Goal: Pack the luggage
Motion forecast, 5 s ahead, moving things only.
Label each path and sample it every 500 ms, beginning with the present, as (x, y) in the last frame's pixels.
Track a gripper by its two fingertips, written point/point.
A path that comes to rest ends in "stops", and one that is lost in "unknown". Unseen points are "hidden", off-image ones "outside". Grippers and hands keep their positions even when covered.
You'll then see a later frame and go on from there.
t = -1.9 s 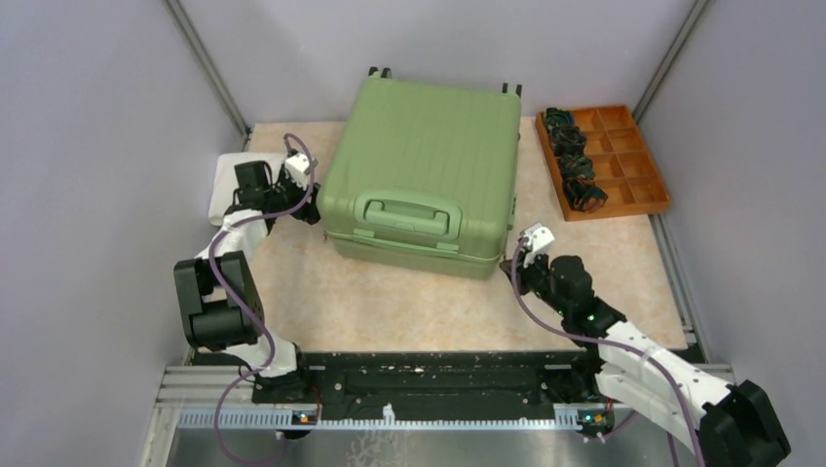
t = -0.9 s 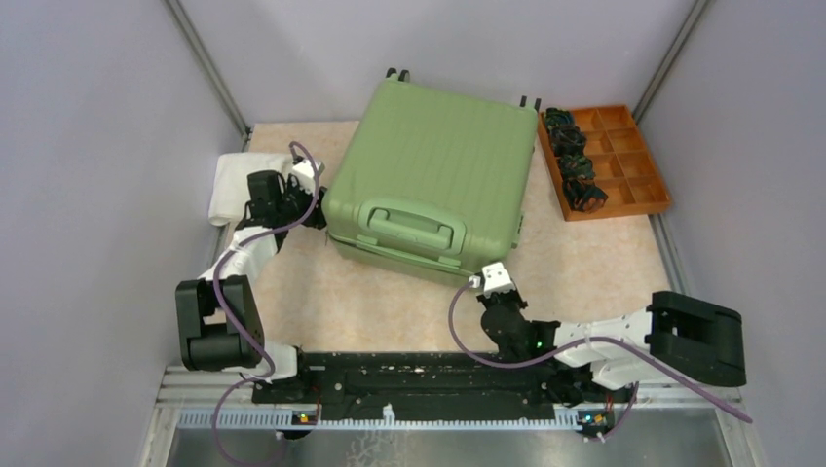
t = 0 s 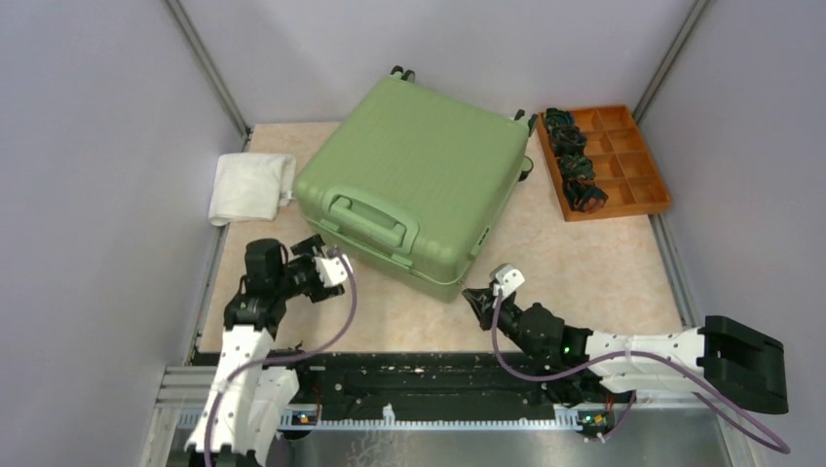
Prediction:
green hard-shell suitcase: (413, 183) (410, 183) (412, 183) (415, 180) (419, 179) (423, 177) (432, 179) (441, 179) stops
robot's left gripper: (325, 245)/(339, 275) (352, 246)/(356, 272) (365, 239)/(366, 253) (369, 236)/(369, 243) (377, 233)/(376, 240) (386, 236)/(385, 243) (413, 248)/(410, 256) (442, 248)/(440, 255) (457, 227)/(453, 246) (367, 136)/(388, 176) (307, 158)/(331, 174)
robot's right gripper: (464, 287)/(464, 287) (461, 283)/(461, 283) (460, 283)/(460, 283) (461, 283)/(461, 283) (460, 285)/(460, 285) (447, 284)/(447, 283) (421, 272)/(421, 272) (407, 264)/(407, 264) (409, 266)/(411, 264) (459, 265)/(471, 261) (560, 191)/(561, 191)

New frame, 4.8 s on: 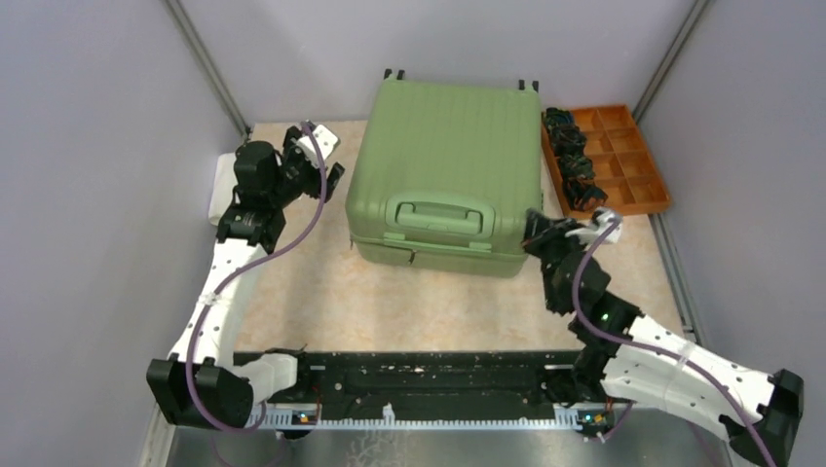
green hard-shell suitcase: (447, 177) (447, 177) (434, 178) (420, 180) (414, 181) (414, 181) (414, 181) (414, 181) (414, 182) (419, 184) (432, 187)
robot's left gripper: (317, 148)/(342, 169) (318, 172)/(339, 187) (340, 193)/(351, 212) (334, 218)/(344, 236) (334, 208)/(344, 227) (370, 182)/(379, 215) (303, 189)/(320, 209) (313, 237)/(325, 250) (341, 232)/(351, 245) stops
robot's right gripper: (530, 209)/(530, 210) (556, 176)/(556, 176) (509, 127)/(509, 127) (499, 126)/(532, 134) (504, 188)/(538, 192) (442, 299)/(469, 282) (426, 271)/(438, 261) (432, 265)/(432, 265) (431, 268)/(431, 267) (426, 271)/(427, 271) (411, 288)/(422, 280)

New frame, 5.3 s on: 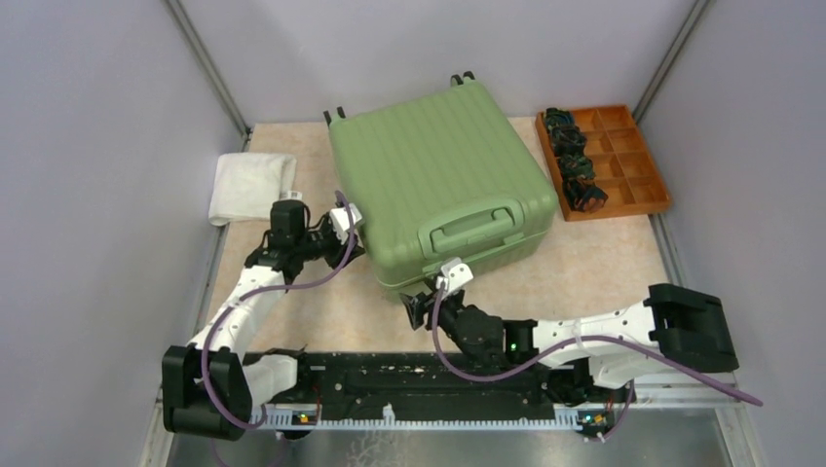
robot's right gripper: (403, 290)/(425, 278) (451, 278)/(471, 270) (439, 282)/(446, 278) (444, 277)/(445, 277) (442, 280)/(443, 280) (445, 283)/(447, 282) (441, 283)/(444, 282) (438, 284)/(441, 283) (453, 286)/(453, 286) (450, 286)/(451, 286) (444, 288)/(444, 288)

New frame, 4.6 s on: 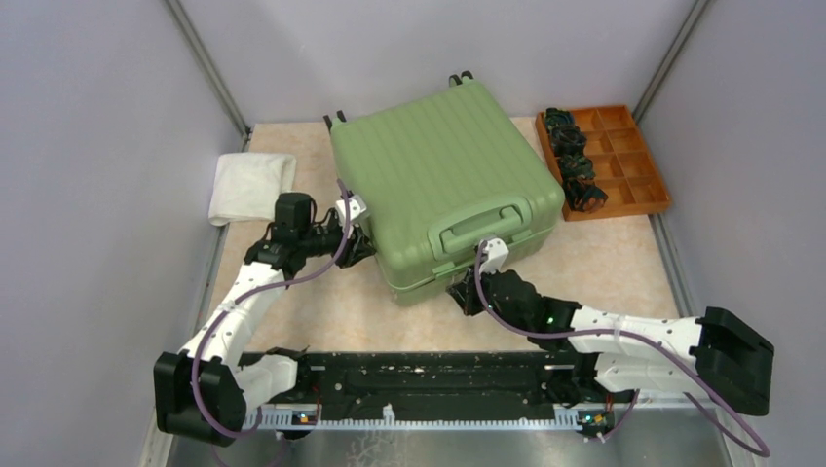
robot's right gripper: (448, 287)/(448, 287) (440, 289)/(440, 289) (395, 309)/(399, 305) (466, 289)/(486, 279) (465, 275)/(477, 269) (459, 276)/(468, 271) (469, 292)/(480, 288) (463, 283)/(471, 280) (461, 275)/(466, 273) (462, 279)/(463, 279) (457, 282)/(457, 281)

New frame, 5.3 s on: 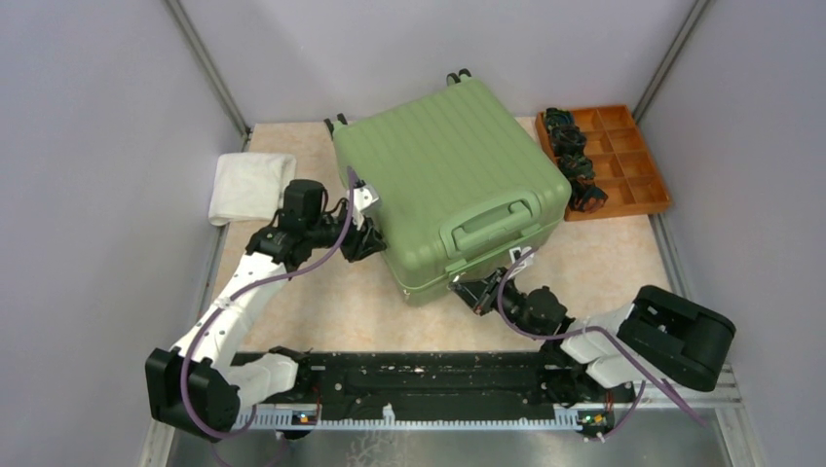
green hard-shell suitcase: (448, 188) (448, 188) (445, 184) (444, 179) (444, 175) (444, 175) (439, 176) (421, 180) (415, 181) (409, 183) (407, 184)
robot's left gripper: (383, 238)/(387, 246) (383, 239)/(388, 247) (383, 240)/(387, 247) (383, 239)/(388, 246) (325, 198)/(349, 214) (293, 209)/(323, 218) (290, 216)/(320, 225) (284, 212)/(315, 220) (280, 214)/(311, 222) (297, 239)/(325, 246) (300, 223)/(327, 232)
robot's right gripper: (450, 283)/(450, 283) (436, 288)/(436, 288) (414, 297)/(414, 297) (400, 293)/(401, 293) (401, 309)/(423, 290) (571, 154)/(608, 173) (552, 151)/(565, 157) (496, 177)/(506, 179) (541, 199)/(577, 210) (562, 236)/(601, 246) (566, 223)/(604, 232)

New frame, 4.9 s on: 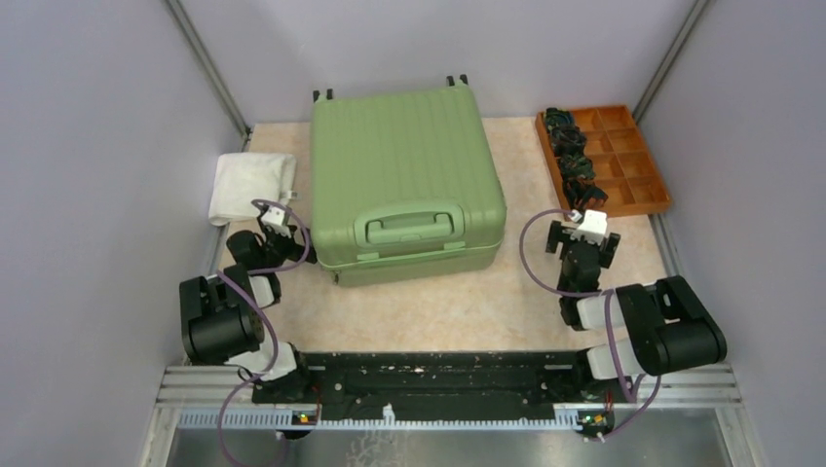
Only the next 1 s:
robot's left gripper: (299, 226)/(327, 235) (312, 216)/(342, 226) (312, 226)/(343, 234)

